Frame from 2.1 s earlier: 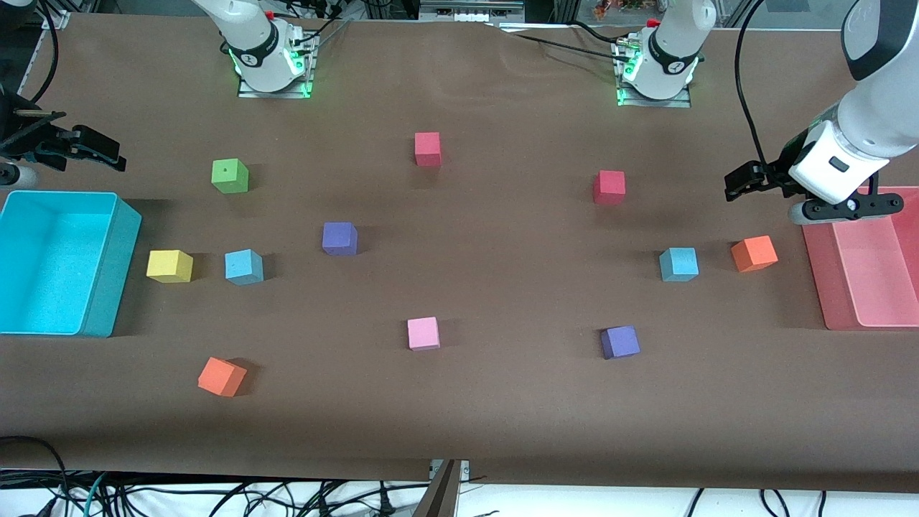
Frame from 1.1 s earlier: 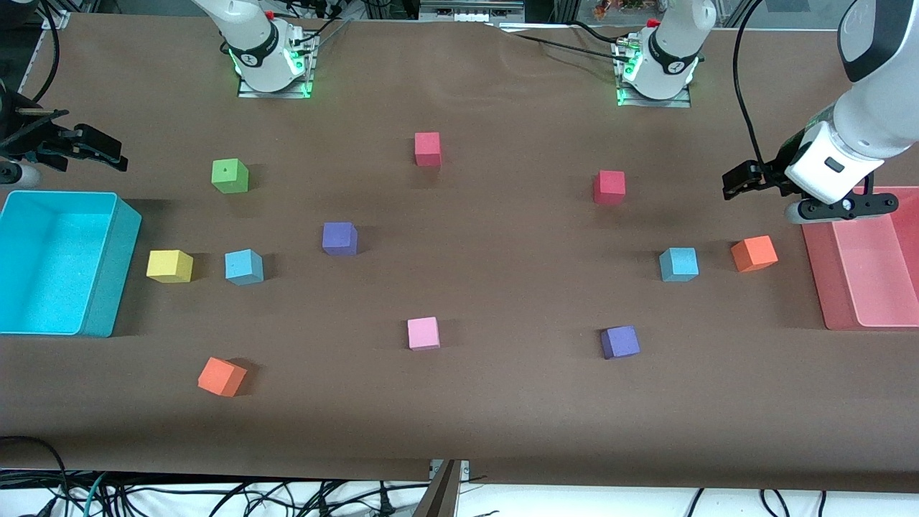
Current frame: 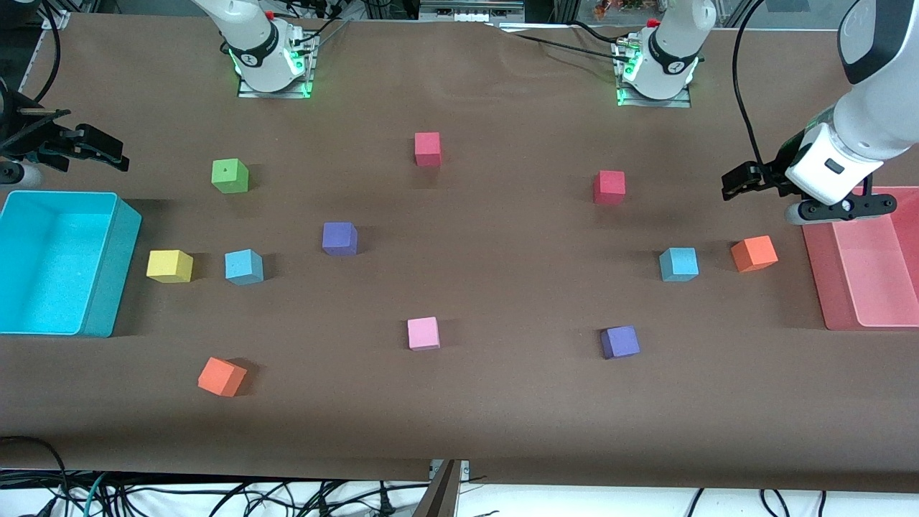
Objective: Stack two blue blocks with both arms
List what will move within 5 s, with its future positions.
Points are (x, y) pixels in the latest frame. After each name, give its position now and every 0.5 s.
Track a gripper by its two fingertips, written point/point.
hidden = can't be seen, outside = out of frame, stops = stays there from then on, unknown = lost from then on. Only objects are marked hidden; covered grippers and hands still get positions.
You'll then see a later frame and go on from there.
light blue block: (244, 267) (244, 267) (244, 267) (244, 267) (244, 267) (244, 267) (282, 262) (354, 252) (439, 243) stops
robot's left gripper: (726, 195)/(778, 191) (729, 195)/(780, 191) (730, 192)/(781, 187) (727, 190)/(779, 185) (727, 189)/(779, 185) (727, 189)/(779, 185) (727, 189)/(778, 185) (727, 190)/(778, 185) (730, 198)/(781, 192) (726, 203)/(775, 197) (705, 227)/(750, 222)
robot's right gripper: (70, 167)/(125, 167) (72, 167)/(126, 167) (104, 192)/(154, 191) (179, 261)/(222, 258) (212, 265)/(250, 262) (230, 268)/(259, 265) (250, 268)/(273, 266) (351, 246)/(374, 247) (427, 238)/(447, 241) (425, 246)/(460, 250) (410, 223)/(454, 218)

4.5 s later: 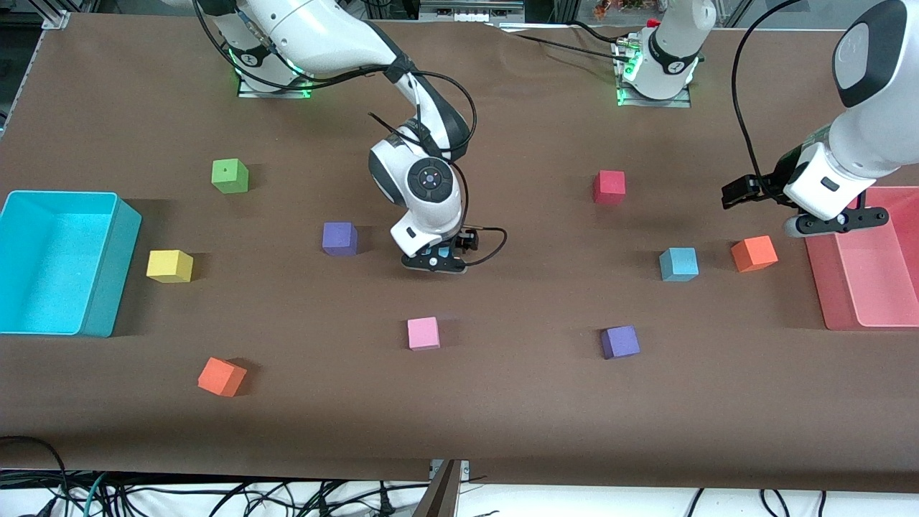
light blue block: (679, 264) (679, 264) (679, 264) (679, 264) (679, 264) (679, 264) (663, 260) (639, 253) (615, 246) (541, 231) hidden
robot's left gripper: (725, 204)/(775, 198) (701, 229)/(746, 224) (675, 245)/(715, 243) (665, 257)/(704, 258) (662, 260)/(700, 263) (662, 261)/(699, 264) (667, 263)/(694, 265) (683, 267)/(706, 269) (632, 246)/(657, 245) (525, 224)/(548, 219) (459, 217)/(480, 211)
robot's right gripper: (425, 246)/(462, 250) (407, 219)/(451, 213) (383, 213)/(421, 192) (383, 238)/(408, 206) (399, 249)/(416, 214) (405, 253)/(420, 218) stops

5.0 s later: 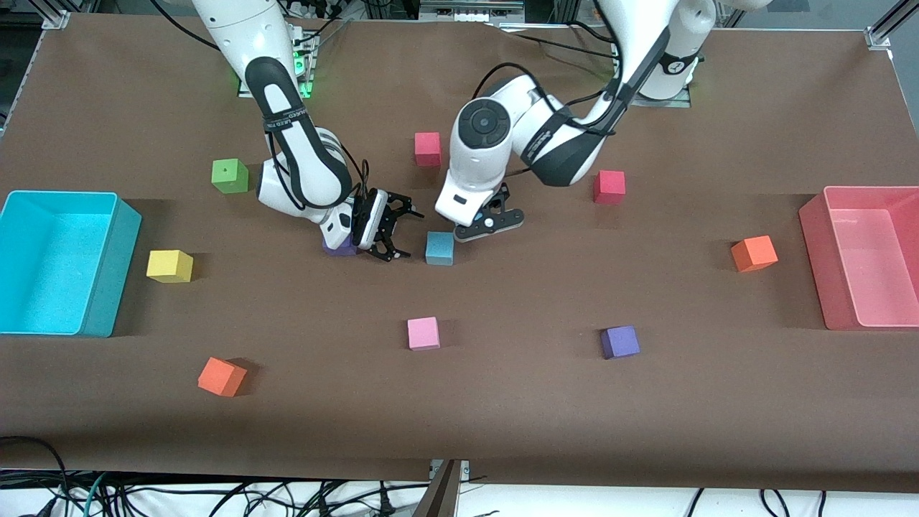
robot's left gripper: (458, 217)/(479, 212) (442, 229)/(464, 225) (431, 231)/(452, 229) (425, 231)/(447, 230) (422, 233)/(451, 231) (417, 233)/(457, 231) (491, 230)/(539, 224) (652, 191)/(706, 189) (756, 163)/(812, 163) (765, 182)/(818, 183) (766, 181)/(819, 182)
robot's right gripper: (410, 253)/(422, 218) (410, 253)/(422, 218) (410, 253)/(422, 218) (410, 253)/(422, 218) (410, 253)/(422, 218) (410, 253)/(422, 218) (407, 256)/(420, 221) (401, 256)/(415, 221) (361, 260)/(374, 221) (282, 245)/(301, 208) (190, 228)/(237, 206)

